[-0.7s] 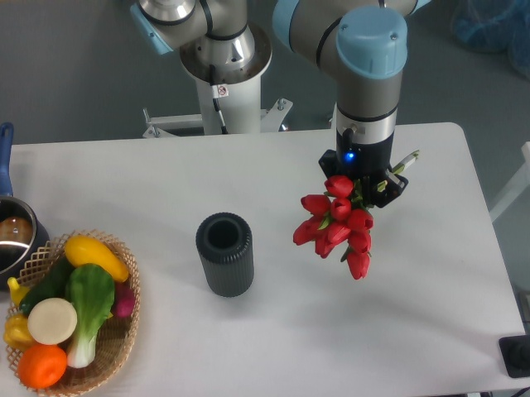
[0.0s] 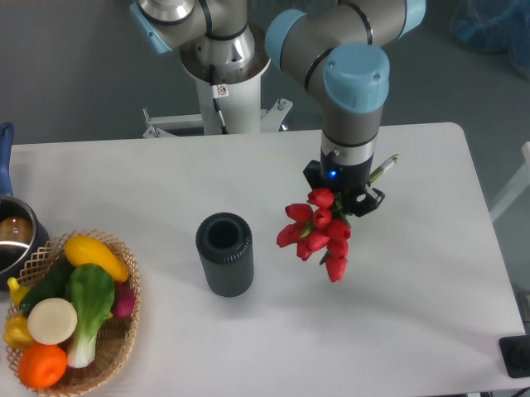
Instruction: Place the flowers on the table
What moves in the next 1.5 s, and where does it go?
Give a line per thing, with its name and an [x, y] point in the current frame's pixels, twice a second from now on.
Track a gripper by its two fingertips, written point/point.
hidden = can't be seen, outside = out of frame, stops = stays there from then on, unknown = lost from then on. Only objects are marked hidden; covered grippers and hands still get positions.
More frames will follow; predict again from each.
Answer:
red tulip bouquet: [325, 226] [319, 239] [314, 255] [315, 269]
gripper: [345, 218]/[334, 213] [335, 228]/[325, 223] [336, 244]/[318, 233] [342, 250]/[304, 226]

